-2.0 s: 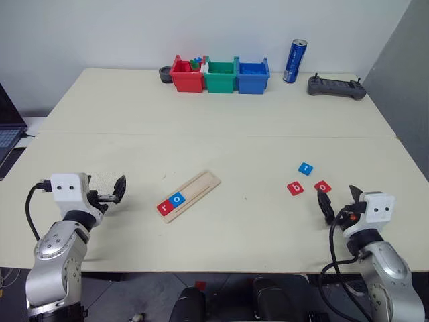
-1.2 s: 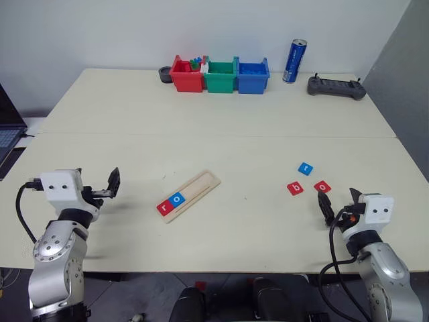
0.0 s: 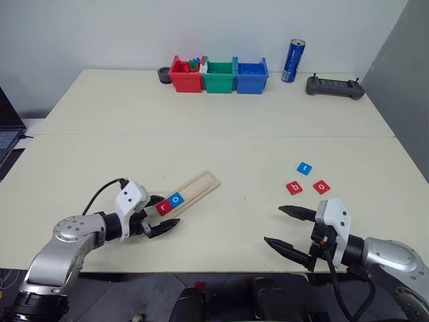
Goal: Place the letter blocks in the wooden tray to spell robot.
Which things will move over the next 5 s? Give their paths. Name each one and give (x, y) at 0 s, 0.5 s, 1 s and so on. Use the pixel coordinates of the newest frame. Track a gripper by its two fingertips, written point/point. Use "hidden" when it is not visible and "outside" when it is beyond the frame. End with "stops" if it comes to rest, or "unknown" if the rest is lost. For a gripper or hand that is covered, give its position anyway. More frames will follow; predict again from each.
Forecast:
wooden tray: (187, 197) (188, 197) (189, 197) (196, 199) (212, 207) (229, 213) (233, 218) stops
red letter r block: (164, 208) (166, 209) (168, 211) (173, 210) (184, 212) (201, 212) (207, 213) stops
blue letter o block: (176, 200) (177, 200) (178, 201) (186, 202) (198, 208) (216, 211) (220, 213) stops
left gripper: (165, 199)/(180, 219) (166, 199)/(181, 220) (167, 199)/(181, 221) (171, 200)/(182, 222) (185, 202)/(189, 228) (206, 201)/(203, 228) (211, 202)/(206, 229) (217, 205)/(209, 234) (198, 185)/(200, 215) (182, 178)/(187, 210) (186, 184)/(188, 217)
right gripper: (263, 237)/(278, 208) (260, 237)/(274, 207) (257, 237)/(271, 205) (258, 240)/(271, 206) (272, 247)/(283, 213) (288, 247)/(301, 214) (294, 243)/(308, 211) (292, 243)/(306, 211) (293, 235)/(308, 205) (301, 207)/(322, 188) (305, 208)/(329, 192)

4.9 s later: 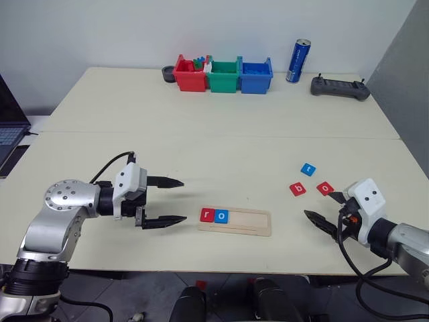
red letter b block: (298, 189) (297, 188) (297, 188) (296, 188) (295, 188) (294, 188) (294, 195) (292, 215) (292, 216) (293, 216) (273, 209)
left gripper: (184, 184)/(187, 217) (190, 183)/(193, 217) (194, 182)/(197, 217) (196, 181)/(198, 215) (201, 189)/(201, 225) (193, 206)/(190, 244) (191, 208)/(187, 246) (193, 207)/(186, 246) (196, 209)/(192, 246) (195, 211)/(192, 248) (186, 208)/(185, 244)
right gripper: (304, 211)/(328, 194) (310, 199)/(334, 183) (314, 203)/(340, 189) (320, 203)/(347, 191) (292, 195)/(316, 182) (280, 193)/(297, 185) (287, 198)/(299, 190) (276, 208)/(297, 201) (280, 208)/(300, 187) (285, 230)/(290, 203) (268, 218)/(271, 200)

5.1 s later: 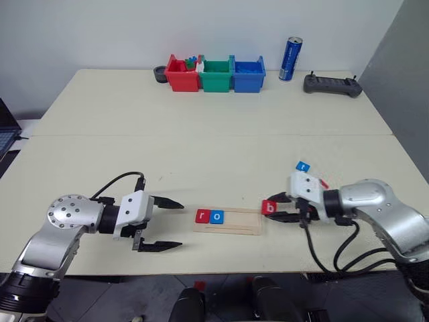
red letter b block: (269, 207) (247, 213) (237, 217) (233, 219) (233, 219) (232, 219) (232, 217) (231, 214) stops
right gripper: (265, 215)/(267, 199) (243, 221)/(246, 205) (233, 225)/(237, 209) (231, 230)/(235, 205) (239, 226)/(243, 201) (238, 223)/(240, 218) (233, 227)/(236, 222) (231, 223)/(235, 218) (234, 219)/(237, 215) (239, 216)/(241, 213) (234, 213)/(237, 210)

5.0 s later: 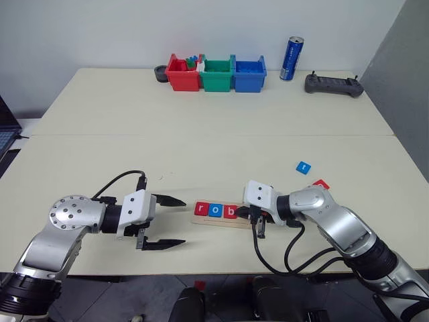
red letter o block: (320, 186) hidden (319, 185) (318, 186) (316, 188) (290, 198) (288, 201) (288, 201) (287, 201) (265, 206) (244, 216)
left gripper: (187, 205)/(186, 241) (190, 200)/(191, 236) (195, 196)/(195, 232) (196, 195)/(196, 231) (194, 197)/(193, 233) (195, 195)/(194, 231) (198, 192)/(198, 228) (198, 191)/(198, 227) (199, 192)/(198, 229) (193, 196)/(192, 232) (191, 197)/(190, 233)
right gripper: (234, 213)/(237, 210) (275, 193)/(288, 176) (297, 192)/(316, 181) (308, 190)/(327, 182) (311, 192)/(323, 184) (285, 203)/(294, 194) (277, 193)/(295, 187) (282, 210)/(293, 189) (283, 210)/(288, 191) (263, 213)/(266, 199) (242, 225)/(244, 208)

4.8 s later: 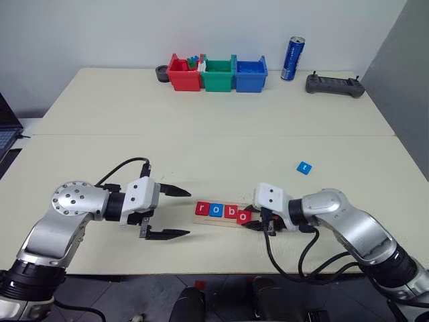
red letter o block: (243, 217) (245, 215) (246, 214) (245, 214) (243, 213) (242, 212) (240, 211) stops
blue letter t block: (304, 168) (304, 168) (305, 168) (304, 168) hidden hidden hidden (299, 166) (296, 168) (277, 203) (274, 213)
left gripper: (192, 195)/(190, 231) (190, 199)/(189, 235) (191, 199)/(190, 235) (190, 199)/(190, 234) (190, 199)/(189, 235) (191, 201)/(190, 236) (194, 200)/(192, 235) (188, 199)/(187, 234) (184, 202)/(183, 238) (186, 200)/(184, 237) (189, 199)/(187, 236)
right gripper: (241, 225)/(244, 209) (242, 225)/(245, 205) (249, 224)/(252, 201) (253, 220)/(256, 208) (255, 209)/(259, 203) (260, 195)/(266, 185) (275, 180)/(288, 164) (292, 173)/(307, 159) (293, 173)/(303, 163) (276, 210)/(281, 197) (273, 220)/(277, 206)

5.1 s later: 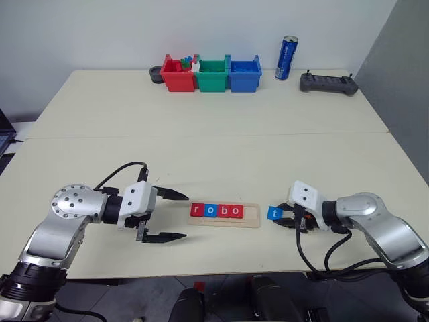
wooden tray: (224, 214) (225, 214) (224, 214) (224, 214) (224, 214) (225, 214) (226, 215) (225, 215) (220, 214) (215, 213) (215, 213)
red letter r block: (197, 210) (198, 210) (197, 210) (197, 210) (198, 209) (198, 209) (199, 215) (198, 216) (193, 214) (188, 211) (188, 211)
blue letter o block: (210, 211) (211, 211) (210, 211) (211, 210) (211, 210) (211, 210) (212, 213) (211, 214) (207, 212) (202, 211) (202, 211)
red letter b block: (224, 211) (224, 211) (224, 211) (224, 211) (224, 211) (225, 211) (225, 212) (225, 212) (220, 211) (215, 210) (215, 210)
red letter o block: (237, 211) (237, 211) (237, 211) (237, 211) (237, 211) (237, 211) (238, 210) (237, 209) (233, 209) (228, 209) (228, 209)
blue letter t block: (275, 213) (276, 213) (276, 213) (266, 213) (257, 213) (252, 213) (252, 210) (251, 208) (246, 208) (241, 209) (242, 209)
right gripper: (273, 221)/(277, 206) (273, 223)/(284, 198) (269, 219)/(275, 205) (261, 219)/(266, 205) (253, 220)/(256, 205) (248, 220)/(252, 205) (247, 221)/(252, 197) (251, 221)/(256, 198) (249, 217)/(253, 204) (248, 213)/(249, 211) (242, 216)/(247, 203)

